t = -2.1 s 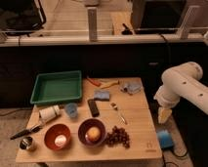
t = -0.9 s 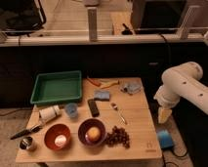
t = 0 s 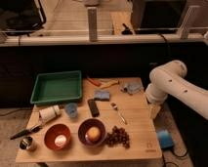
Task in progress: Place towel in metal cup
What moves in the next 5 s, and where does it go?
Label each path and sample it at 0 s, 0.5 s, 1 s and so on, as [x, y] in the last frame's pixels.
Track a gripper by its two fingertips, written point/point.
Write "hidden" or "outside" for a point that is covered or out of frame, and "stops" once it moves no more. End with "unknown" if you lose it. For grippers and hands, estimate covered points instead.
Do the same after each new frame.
robot's right gripper: [150, 115]/[144, 93] [142, 110]/[136, 89] [135, 108]/[129, 87] [130, 107]/[124, 87] [128, 106]/[123, 87] [125, 105]/[120, 86] [122, 105]/[118, 87] [120, 106]/[116, 87] [119, 105]/[117, 86] [132, 101]/[130, 82] [133, 95]/[131, 76]

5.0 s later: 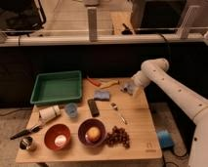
crumpled blue-grey towel: [131, 88] [132, 88] [132, 89] [132, 90] [132, 91] [132, 92] [132, 93] [129, 92] [127, 92] [124, 92] [121, 91]
robot's right gripper: [133, 95]/[131, 76] [122, 90]/[120, 73] [123, 94]/[121, 79] [123, 93]/[122, 85] [125, 92]/[125, 91] [126, 91]/[126, 90] [124, 87]/[124, 86] [121, 85]/[121, 84] [116, 84]/[115, 83] [109, 84]/[108, 82] [106, 82]/[106, 81]

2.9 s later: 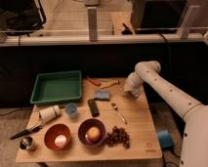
crumpled blue-grey towel: [133, 93] [130, 92] [127, 92] [124, 92] [122, 91] [119, 91] [116, 91] [113, 90] [111, 90] [108, 90] [105, 89]
robot's right gripper: [124, 88]/[124, 86] [122, 86]/[121, 84] [116, 84]/[116, 83] [111, 84]/[110, 83] [107, 82]/[107, 81] [105, 80]/[105, 79] [103, 79]/[102, 78] [103, 79]/[102, 76] [104, 81]/[101, 73] [104, 80]/[101, 72] [106, 80]/[102, 68]

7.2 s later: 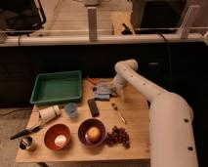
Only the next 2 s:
robot's right gripper: [121, 97]/[107, 86] [118, 93]/[104, 82] [115, 94]/[101, 85] [114, 95]/[101, 87] [110, 93]/[105, 90]

